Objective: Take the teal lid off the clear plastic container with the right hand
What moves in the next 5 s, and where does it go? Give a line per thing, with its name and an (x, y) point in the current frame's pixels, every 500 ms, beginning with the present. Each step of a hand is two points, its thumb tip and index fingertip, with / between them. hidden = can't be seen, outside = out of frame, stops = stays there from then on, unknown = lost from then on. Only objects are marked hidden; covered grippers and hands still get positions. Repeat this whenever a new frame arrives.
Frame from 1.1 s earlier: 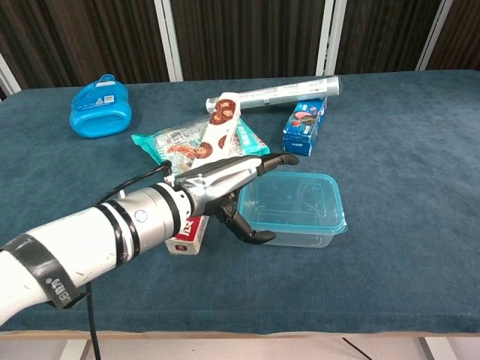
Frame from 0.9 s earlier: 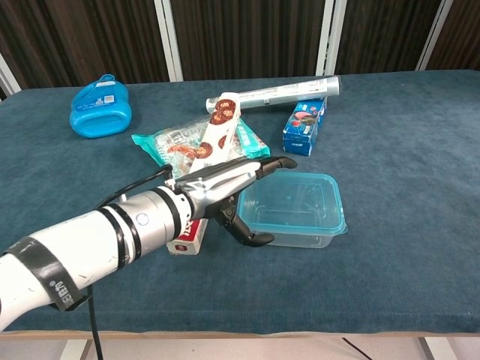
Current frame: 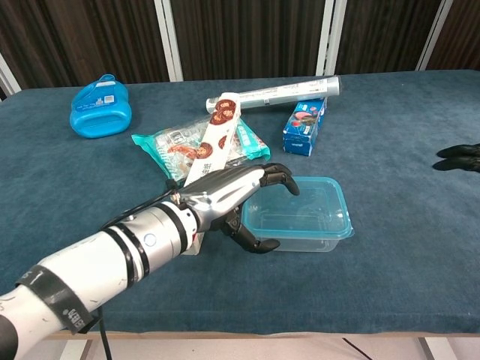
teal translucent lid: (296, 207) (295, 206) (292, 207) (292, 207) (291, 206) (290, 205) (288, 204) (287, 202) (287, 200) (290, 188) (341, 148)
clear plastic container: (295, 215) (293, 214) (291, 216) (290, 216) (290, 216) (289, 215) (286, 214) (286, 216) (285, 217) (279, 206) (276, 216)
left robot hand: (279, 243)/(297, 193) (276, 242)/(295, 193) (274, 243)/(293, 195) (274, 242)/(292, 195) (274, 242)/(291, 195) (273, 242)/(290, 195) (269, 242)/(287, 195) (269, 242)/(288, 193) (271, 240)/(291, 186) (264, 208)/(281, 138) (217, 174)/(232, 97)
right robot hand: (478, 247)/(433, 166) (363, 261)/(315, 198) (336, 249)/(318, 222) (333, 240)/(319, 216) (335, 238)/(323, 214) (335, 233)/(322, 208) (327, 228)/(315, 203) (317, 219)/(309, 197) (305, 224)/(312, 214) (307, 207)/(327, 201) (356, 164)/(382, 159)

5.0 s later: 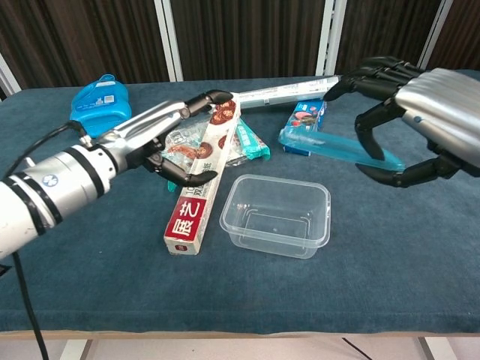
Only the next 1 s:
teal translucent lid: (341, 148) (404, 161) (393, 192)
left robot hand: (217, 174)/(232, 97) (136, 179)/(165, 100) (122, 180)/(152, 102)
right robot hand: (356, 164)/(382, 159) (416, 174)/(431, 162) (418, 212)/(383, 141)

